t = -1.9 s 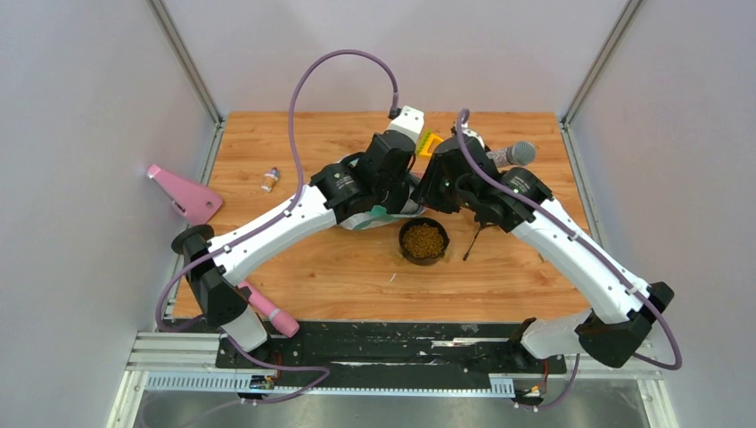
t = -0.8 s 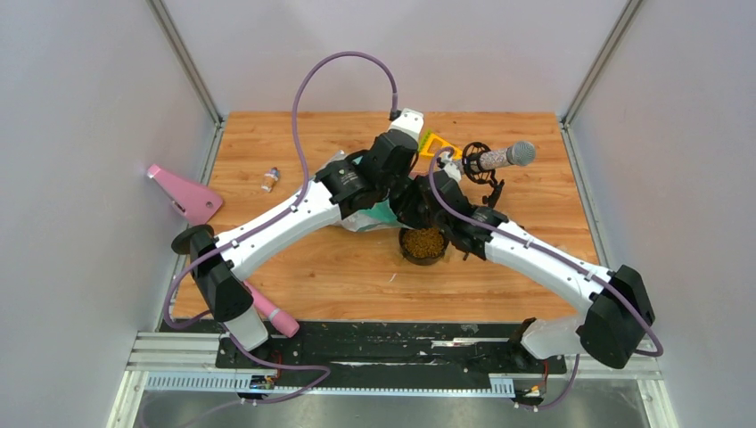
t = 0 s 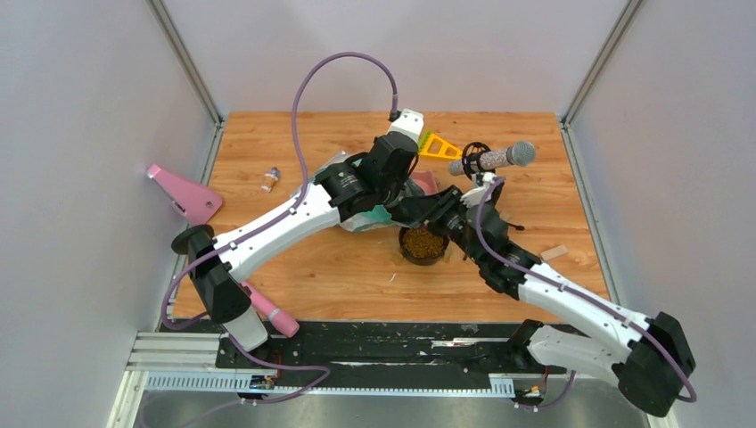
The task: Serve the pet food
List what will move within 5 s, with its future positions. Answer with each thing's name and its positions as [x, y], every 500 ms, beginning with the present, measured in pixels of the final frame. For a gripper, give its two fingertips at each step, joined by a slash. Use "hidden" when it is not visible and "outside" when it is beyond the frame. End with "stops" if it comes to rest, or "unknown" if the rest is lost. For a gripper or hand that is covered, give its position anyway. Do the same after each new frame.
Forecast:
metal scoop: [397, 200] [411, 200] [420, 207] [423, 211] [429, 213] [438, 215] [449, 221] [456, 220] [450, 217] [442, 202] [437, 190]
robot's left gripper: [395, 164]/[395, 164] [388, 158]/[388, 158] [385, 158]/[385, 158] [386, 158]/[386, 158] [383, 156]/[383, 156] [379, 154]/[379, 154] stops
robot's right gripper: [403, 199]/[407, 203] [425, 206]/[427, 209] [438, 218]/[439, 221] [439, 223]/[439, 226] [446, 225]/[447, 228] [459, 232]/[459, 235] [472, 239]/[472, 241] [476, 237]/[478, 240] [463, 230]/[467, 235] [452, 209]/[457, 213] [444, 195]/[450, 199]

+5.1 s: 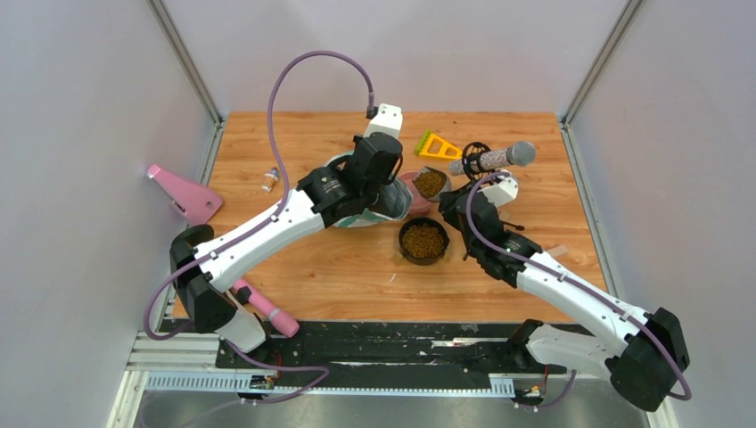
metal scoop: [437, 189] [435, 187] [436, 189] [438, 187] [435, 185] [433, 184] [443, 183] [439, 195] [415, 204] [396, 199] hidden
robot's right gripper: [443, 195]/[449, 199] [441, 192]/[447, 196] [442, 196]/[449, 199] [442, 193]/[449, 195] [440, 188]/[448, 189] [438, 187]/[446, 186] [444, 187]/[451, 188] [476, 214]/[481, 215] [430, 198]/[437, 199] [393, 205]/[401, 207] [382, 202]/[389, 205]

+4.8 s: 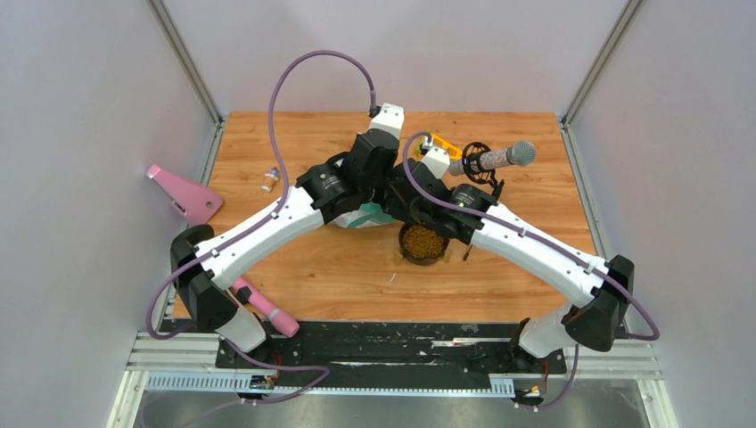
metal scoop: hidden hidden hidden [409, 199] [419, 206] [424, 212] [444, 207] [460, 208] [445, 205] [440, 198] [438, 189]
robot's left gripper: [382, 158]/[382, 158] [386, 166]/[386, 166] [388, 168]/[388, 168] [382, 159]/[382, 159] [381, 158]/[381, 158] [383, 161]/[383, 161] [380, 157]/[380, 157] [374, 153]/[374, 153] [368, 145]/[368, 145] stops
robot's right gripper: [388, 202]/[395, 205] [384, 202]/[390, 206] [392, 197]/[396, 201] [422, 205]/[424, 208] [436, 212]/[438, 215] [443, 224]/[443, 226] [463, 224]/[464, 227] [484, 226]/[485, 229] [458, 215]/[463, 219] [454, 196]/[458, 201] [447, 189]/[453, 193]

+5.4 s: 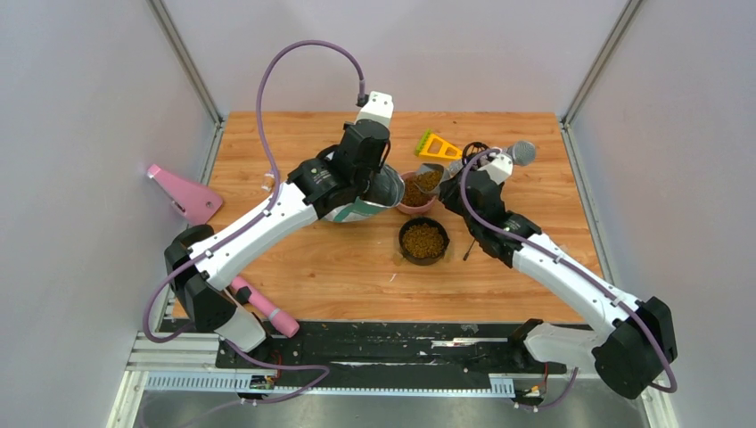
metal scoop: [436, 182] [438, 183] [441, 182] [439, 180] [428, 182] [426, 180] [440, 156] [524, 100] [574, 159] [551, 192] [540, 203]
robot's left gripper: [366, 144]/[366, 144] [365, 144]/[365, 144] [365, 144]/[365, 144] [366, 145]/[366, 145] [364, 144]/[364, 144] [364, 144]/[364, 144] [361, 144]/[361, 144] [360, 151]/[360, 151] [361, 154]/[361, 154] stops
robot's right gripper: [443, 184]/[450, 188] [442, 186]/[449, 189] [448, 187]/[455, 190] [447, 180]/[454, 182] [431, 183]/[438, 184] [427, 183]/[435, 182] [441, 165]/[448, 166] [553, 104]/[557, 109] [573, 171]/[574, 178] [551, 195]/[552, 202] [546, 193]/[554, 225]

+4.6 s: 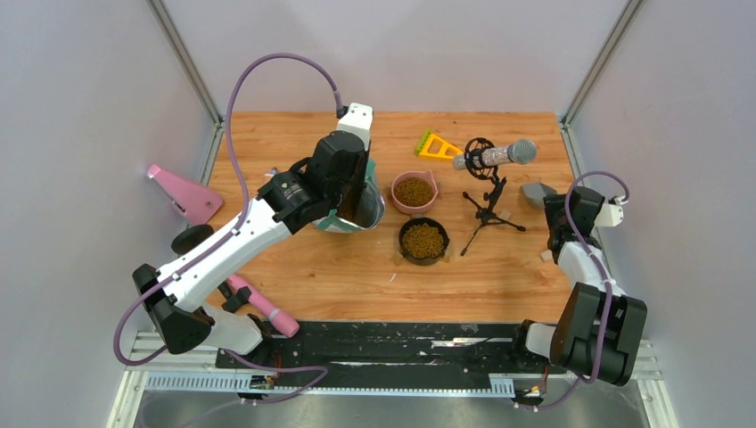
green pet food bag: [345, 196] [345, 196] [345, 196] [345, 196] [345, 194] [346, 189] [345, 187] [343, 191] [351, 230] [353, 239] [354, 238]
robot's left gripper: [359, 159]/[359, 159] [358, 159]/[358, 159] [358, 158]/[358, 158] [358, 157]/[358, 157] [358, 157]/[358, 157] [337, 156]/[354, 159] [326, 166]/[347, 169] [338, 171]/[338, 171] [345, 193]/[345, 193] stops
robot's right gripper: [549, 195]/[551, 206] [553, 193]/[562, 226] [562, 164]/[581, 190] [392, 201]/[417, 192] [360, 193]/[382, 182] [369, 178]/[370, 178] [371, 176]/[372, 176] [366, 180]/[367, 180] [348, 192]/[349, 191] [342, 170]/[372, 148] [407, 187]/[419, 146]

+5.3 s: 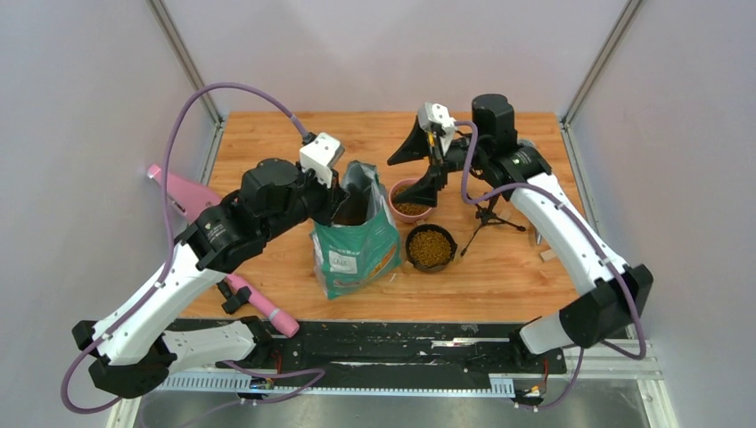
robot's left gripper: [349, 193]/[349, 193] [348, 189]/[351, 191] [280, 198]/[314, 213] [308, 208]/[335, 232] [325, 208]/[329, 211] [308, 203]/[308, 203] [306, 181]/[306, 181] [318, 192]/[318, 192] [311, 190]/[311, 190] [307, 179]/[307, 179] [342, 147]/[372, 182]
robot's right gripper: [392, 199]/[387, 163] [367, 192]/[364, 182] [366, 182]/[366, 181] [369, 185]/[369, 185] [369, 182]/[369, 181] [383, 177]/[383, 176] [397, 178]/[398, 177] [381, 187]/[383, 174] [378, 186]/[378, 184] [385, 188]/[385, 187] [387, 188]/[387, 187]

